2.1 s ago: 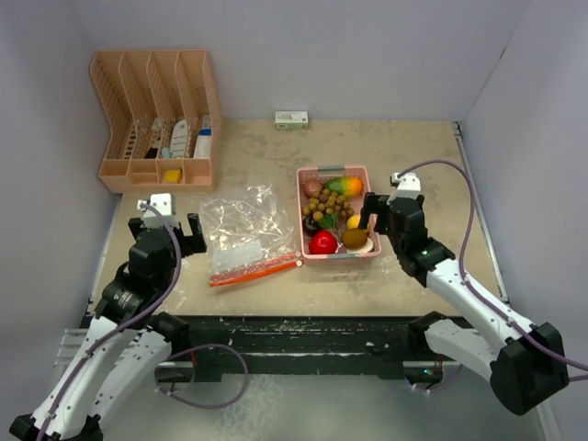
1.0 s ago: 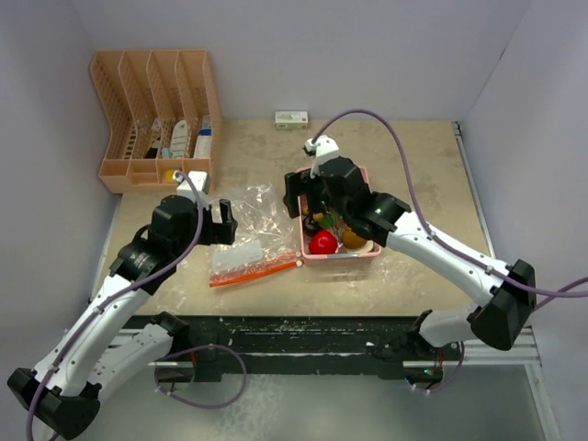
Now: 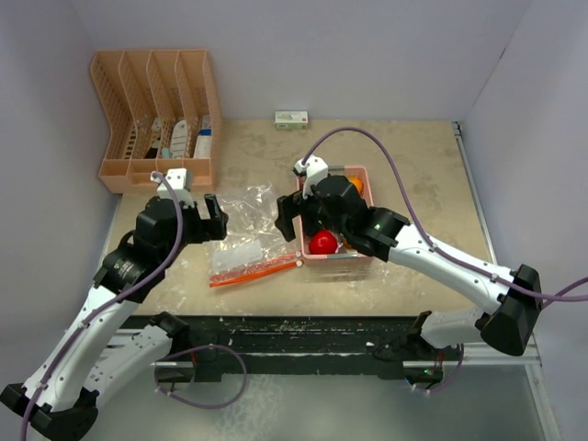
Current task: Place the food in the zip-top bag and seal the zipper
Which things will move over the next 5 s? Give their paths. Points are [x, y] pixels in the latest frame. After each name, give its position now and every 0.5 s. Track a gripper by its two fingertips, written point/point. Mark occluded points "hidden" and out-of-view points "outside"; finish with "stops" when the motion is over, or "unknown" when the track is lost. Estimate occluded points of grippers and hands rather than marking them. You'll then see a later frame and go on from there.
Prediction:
robot's left gripper: [191, 216]/[226, 215] [189, 221]/[224, 218] [182, 222]/[217, 217] [177, 225]/[212, 218] [173, 227]/[208, 220] [168, 225]/[203, 218] [165, 227]/[199, 220] [164, 228]/[199, 221] stops
robot's right gripper: [277, 222]/[305, 205] [273, 221]/[301, 204] [271, 226]/[298, 209] [268, 227]/[294, 211] [257, 233]/[284, 217] [246, 262]/[270, 241] [251, 277]/[273, 252] [254, 269]/[277, 246] [256, 276]/[278, 252] [257, 279]/[278, 255] [253, 270]/[275, 247]

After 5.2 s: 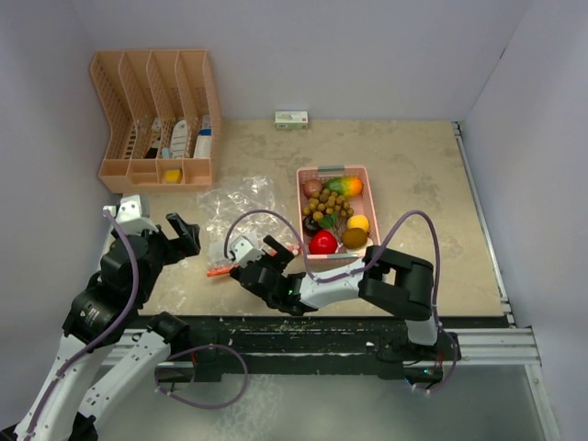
clear zip-top bag with orange zipper: [245, 226] [243, 221] [242, 221] [242, 221] [242, 221] [240, 216] [235, 210] [230, 202] [225, 196] [208, 181] [206, 194]
robot's left gripper: [162, 232]/[197, 225] [160, 235]/[195, 228] [158, 237]/[193, 230] [157, 236]/[192, 228] [158, 235]/[192, 227] [159, 237]/[193, 229] [159, 237]/[193, 229] [159, 237]/[194, 229] [160, 236]/[195, 229] [161, 237]/[195, 229] [177, 228]/[210, 223]
robot's right gripper: [253, 263]/[275, 242] [261, 247]/[268, 240] [255, 221]/[255, 221] [260, 267]/[278, 240] [258, 264]/[273, 238] [256, 249]/[274, 225] [254, 244]/[271, 221] [240, 229]/[259, 207] [248, 215]/[249, 214] [239, 208]/[239, 208] [238, 217]/[238, 217]

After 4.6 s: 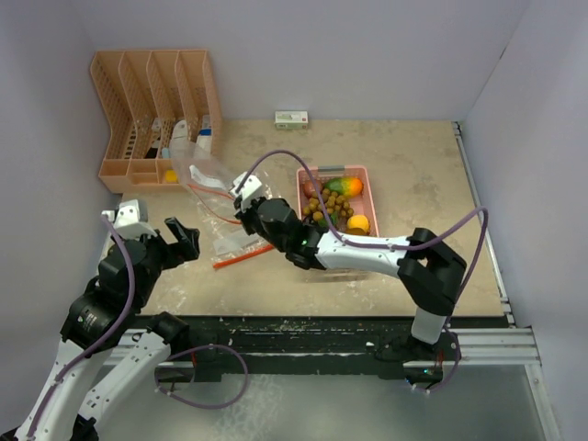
clear zip-top bag with orange zipper: [205, 178] [207, 198] [211, 196] [216, 203] [220, 210] [219, 218] [216, 219] stops
bunch of yellow-brown longans: [328, 208] [328, 208] [328, 208] [328, 208] [328, 208] hidden [328, 208] [328, 208] [327, 203] [318, 190] [287, 204]
brown kiwi: [355, 239] [355, 239] hidden hidden hidden hidden [355, 239] [355, 239] [347, 242] stops
robot's left gripper: [162, 236]/[197, 229] [181, 226]/[214, 220] [199, 222]/[226, 215] [213, 215]/[214, 215] [195, 207]/[195, 207] [216, 215]/[216, 215] [225, 213]/[225, 213] stops
robot's right gripper: [236, 206]/[236, 206] [238, 218]/[238, 218] [231, 211]/[231, 211] [239, 211]/[239, 211] [273, 205]/[273, 205] [259, 220]/[278, 207] [308, 210]/[332, 206] [324, 229]/[347, 226] [328, 226]/[336, 225] [335, 208]/[336, 208] [298, 227]/[298, 226]

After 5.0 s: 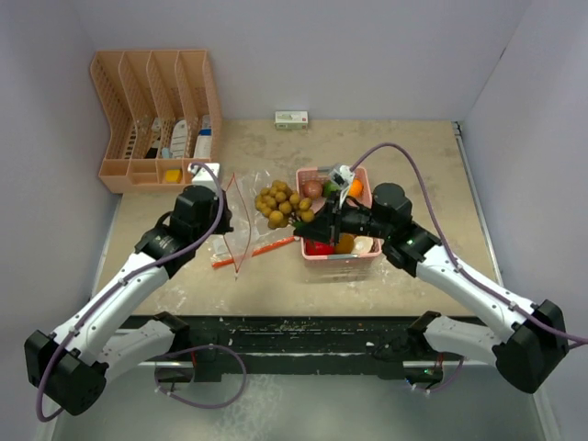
clear zip-top bag with orange zipper: [214, 220] [217, 220] [217, 220] [219, 212] [220, 205] [220, 197] [228, 209] [223, 217] [223, 219] [227, 218] [230, 226]
bunch of yellow-brown longans: [284, 207] [264, 232] [260, 242] [262, 227] [263, 212] [261, 210] [276, 212] [265, 224] [261, 234] [263, 236] [271, 225]
robot's left gripper: [230, 212]/[230, 212] [238, 210]/[238, 210] [240, 209]/[240, 209] [236, 213]/[236, 213] [240, 214]/[240, 214] [246, 212]/[246, 212] [245, 210]/[245, 210] [240, 215]/[240, 215] [244, 215]/[244, 215] [248, 215]/[248, 215] [250, 217]/[250, 217]
robot's right gripper: [294, 230]/[294, 230] [276, 254]/[276, 253] [274, 261]/[274, 261] [277, 258]/[278, 258] [273, 229]/[274, 228] [262, 234]/[263, 234] [286, 233]/[287, 233] [277, 239]/[277, 239] [276, 255]/[276, 254] [276, 254]/[277, 253] [283, 232]/[284, 232]

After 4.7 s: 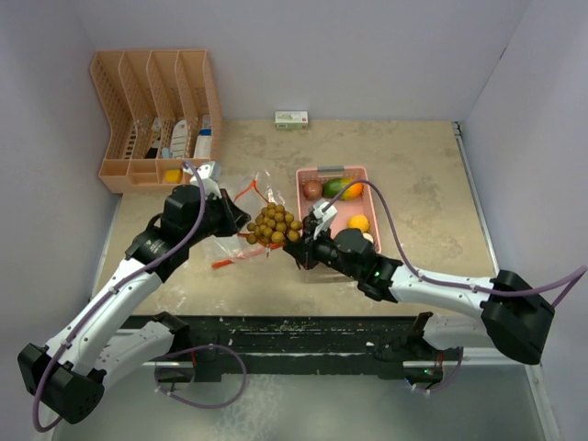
clear zip-top bag with orange zipper: [231, 225] [230, 227] [228, 230] [226, 233] [223, 240] [226, 233] [230, 205] [233, 204] [236, 204] [235, 192] [237, 189]
bunch of yellow-brown longans: [274, 227] [268, 223] [263, 220] [257, 220] [249, 241] [247, 240] [253, 228] [256, 228] [258, 226] [267, 210] [267, 206]
robot's left gripper: [249, 216]/[249, 216] [251, 217]/[251, 217] [254, 221]/[254, 221] [253, 217]/[253, 217] [252, 217]/[252, 217] [257, 210]/[257, 210] [262, 211]/[262, 211] [262, 213]/[262, 213] [268, 216]/[268, 216] [261, 220]/[261, 220] [271, 212]/[271, 212]
robot's right gripper: [285, 244]/[286, 244] [281, 233]/[281, 233] [273, 225]/[274, 224] [263, 244]/[264, 243] [264, 262]/[265, 261] [259, 261]/[259, 260] [264, 242]/[265, 242] [262, 243]/[264, 241] [259, 240]/[260, 240] [276, 221]/[277, 220] [265, 225]/[265, 225]

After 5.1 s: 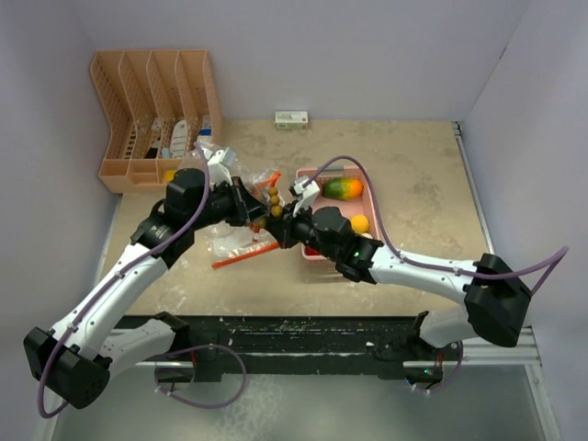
clear zip-top bag with orange zipper: [238, 188] [258, 187] [267, 205] [270, 205] [272, 207] [275, 209] [274, 209] [268, 210] [270, 214] [274, 219] [267, 220]
bunch of yellow-brown longans: [267, 206] [291, 203] [296, 217] [299, 218] [301, 220] [302, 221] [301, 222] [291, 216] [278, 215] [275, 226] [268, 233]
robot's left gripper: [272, 210]/[272, 210] [288, 210]/[288, 210] [296, 217]/[296, 217] [296, 220]/[296, 220] [295, 221]/[295, 221] [295, 222]/[295, 222] [295, 222]/[295, 222] [285, 208]/[285, 208] [257, 204]/[257, 204] [263, 216]/[263, 216] [241, 206]/[241, 206]
robot's right gripper: [265, 223]/[266, 223] [299, 216]/[300, 216] [307, 232]/[312, 231] [296, 232]/[320, 224] [321, 225]/[340, 223] [325, 223]/[337, 222] [320, 216]/[327, 216] [318, 211]/[318, 211] [304, 211]/[305, 211] [287, 206]/[287, 206] [284, 192]/[284, 192]

